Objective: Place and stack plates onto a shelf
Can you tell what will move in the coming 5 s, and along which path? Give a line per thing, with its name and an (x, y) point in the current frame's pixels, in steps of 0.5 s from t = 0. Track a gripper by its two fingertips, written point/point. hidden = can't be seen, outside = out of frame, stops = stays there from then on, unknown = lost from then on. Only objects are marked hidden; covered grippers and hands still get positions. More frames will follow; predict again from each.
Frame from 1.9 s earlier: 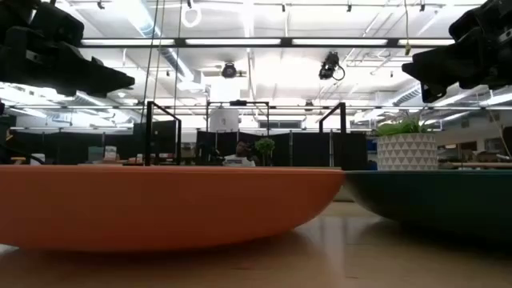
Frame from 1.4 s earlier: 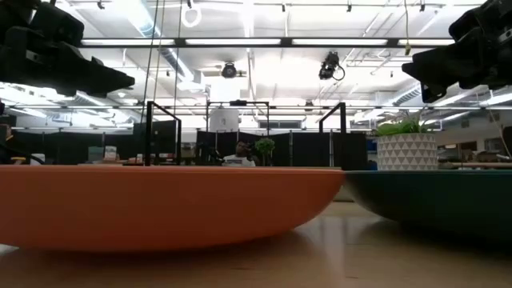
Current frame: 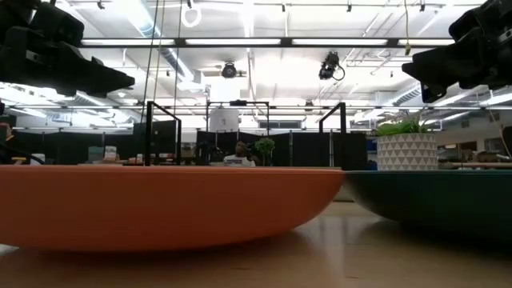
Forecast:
peach plate: hidden hidden hidden hidden hidden hidden hidden hidden hidden (215, 142) (246, 143)
robot's left gripper: (134, 82)/(126, 78) (133, 83)/(126, 77) (135, 70)/(128, 62) (136, 41)/(128, 33) (136, 44)/(129, 35) (136, 46)/(129, 36) (136, 61)/(129, 50) (135, 65)/(129, 55) stops
robot's right gripper: (411, 60)/(402, 68) (408, 45)/(400, 51) (414, 15)/(404, 27) (389, 33)/(383, 43) (341, 52)/(340, 62) (280, 70)/(281, 74) (260, 128)/(258, 127) (259, 177)/(246, 169) (257, 195)/(253, 193) (249, 156)/(248, 155) (256, 128)/(256, 127)

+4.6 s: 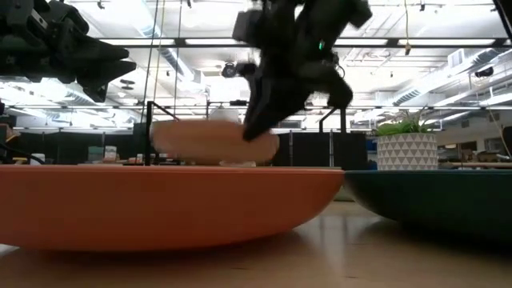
peach plate: (215, 142) (254, 144) (278, 147) (282, 153) (286, 159) (287, 162) (287, 162) (287, 162) (287, 162) (287, 162) hidden
pale green plate: (304, 188) (304, 188) (304, 188) (304, 188) (304, 188) (304, 188) (304, 188) (304, 188) (304, 188) (303, 187) (284, 169)
robot's left gripper: (135, 67)/(129, 56) (135, 68)/(129, 57) (135, 68)/(129, 57) (135, 68)/(128, 57) (135, 68)/(129, 57) (135, 69)/(128, 58) (137, 69)/(132, 59) (139, 54)/(134, 47) (138, 43)/(133, 37) (138, 41)/(133, 36) (138, 49)/(133, 41)
robot's right gripper: (246, 137)/(245, 136) (262, 133)/(262, 133) (280, 147)/(280, 146) (289, 151)/(289, 151) (288, 157)/(288, 156) (285, 148)/(284, 146) (285, 145)/(286, 145) (293, 150)/(296, 152) (318, 183)/(319, 181) (328, 197)/(326, 194) (305, 177)/(305, 177)

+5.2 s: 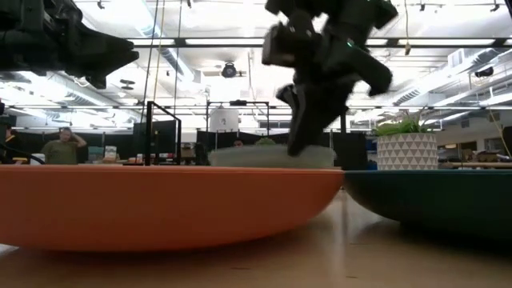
pale green plate: (272, 158) (271, 147) (273, 142) (289, 154) stops
robot's left gripper: (139, 56)/(134, 48) (139, 64)/(134, 54) (138, 66)/(134, 56) (138, 70)/(133, 60) (138, 72)/(133, 62) (138, 71)/(133, 62) (138, 71)/(133, 61) (138, 72)/(133, 62) (139, 64)/(134, 56) (138, 45)/(133, 39) (137, 37)/(133, 32)
robot's right gripper: (292, 152)/(291, 152) (276, 133)/(276, 133) (272, 133)/(272, 133) (282, 145)/(283, 145) (282, 138)/(282, 135) (305, 142)/(306, 139) (307, 144)/(307, 140) (309, 149)/(307, 146) (373, 155)/(370, 154) (423, 168)/(424, 165) (433, 186)/(436, 182)

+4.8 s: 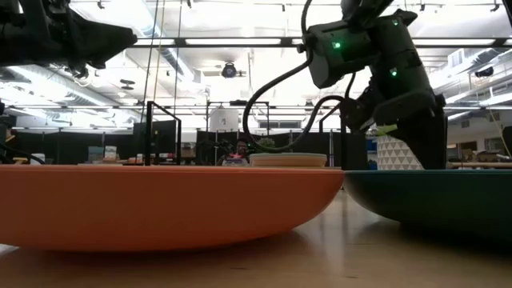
pink plate: hidden hidden (379, 176) (339, 158) (294, 138) (258, 124) (234, 119) (234, 129) (248, 104) (248, 81) (240, 76)
robot's left gripper: (137, 39)/(133, 34) (137, 37)/(133, 32) (137, 37)/(133, 32) (138, 41)/(133, 34) (139, 55)/(134, 46) (139, 58)/(134, 48) (136, 29)/(129, 17) (157, 27)/(150, 19) (164, 38)/(143, 37) (186, 43)/(172, 51) (201, 71)/(189, 81)
robot's right gripper: (440, 180)/(443, 175) (435, 189)/(436, 187) (411, 178)/(411, 178) (355, 147)/(355, 147) (317, 126)/(317, 126) (293, 123)/(292, 123) (269, 111)/(268, 111) (277, 139)/(276, 138) (303, 96)/(302, 96) (307, 77)/(306, 77) (303, 68)/(302, 68)

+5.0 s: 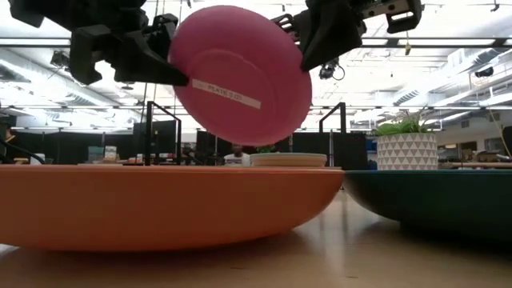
pink plate: (240, 76) (231, 75) (193, 90) (199, 102) (206, 114) (206, 133) (203, 141) (204, 156) stops
robot's left gripper: (201, 71)/(189, 81) (196, 66)/(190, 70) (197, 71)/(195, 73) (221, 58)/(220, 60) (232, 99)/(233, 100) (226, 129)/(226, 131) (223, 136)/(223, 138) (226, 134)/(228, 140) (230, 126)/(233, 131) (176, 145)/(175, 144) (121, 152)/(126, 151)
robot's right gripper: (303, 68)/(302, 68) (286, 55)/(278, 57) (287, 6)/(283, 10) (307, 54)/(304, 56) (308, 68)/(305, 67) (314, 77)/(311, 76) (327, 92)/(321, 90) (330, 87)/(324, 85) (329, 95)/(324, 93) (320, 93)/(315, 88) (320, 89)/(312, 85)

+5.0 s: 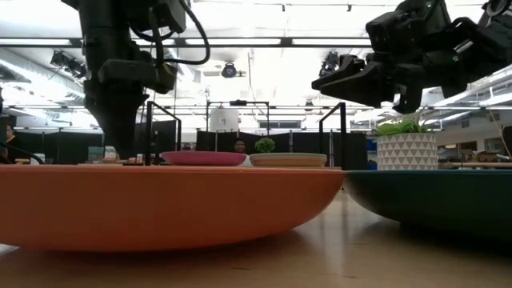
blue-gray plate: hidden hidden hidden hidden hidden hidden hidden (203, 118) (207, 135) (206, 150) (206, 153)
robot's left gripper: (121, 152)/(126, 151) (108, 131)/(114, 130) (100, 135)/(107, 138) (76, 162)/(80, 168) (83, 165)/(88, 170) (77, 176)/(78, 184) (90, 153)/(90, 153) (198, 105)/(198, 105) (199, 134)/(199, 134) (201, 129)/(200, 133) (176, 115)/(176, 108)
robot's right gripper: (320, 89)/(312, 85) (322, 83)/(313, 80) (321, 85)/(311, 80) (310, 91)/(303, 86) (308, 92)/(302, 87) (309, 94)/(302, 90) (310, 94)/(303, 89) (310, 92)/(303, 89) (317, 94)/(308, 91) (318, 95)/(309, 92) (315, 104)/(307, 99)

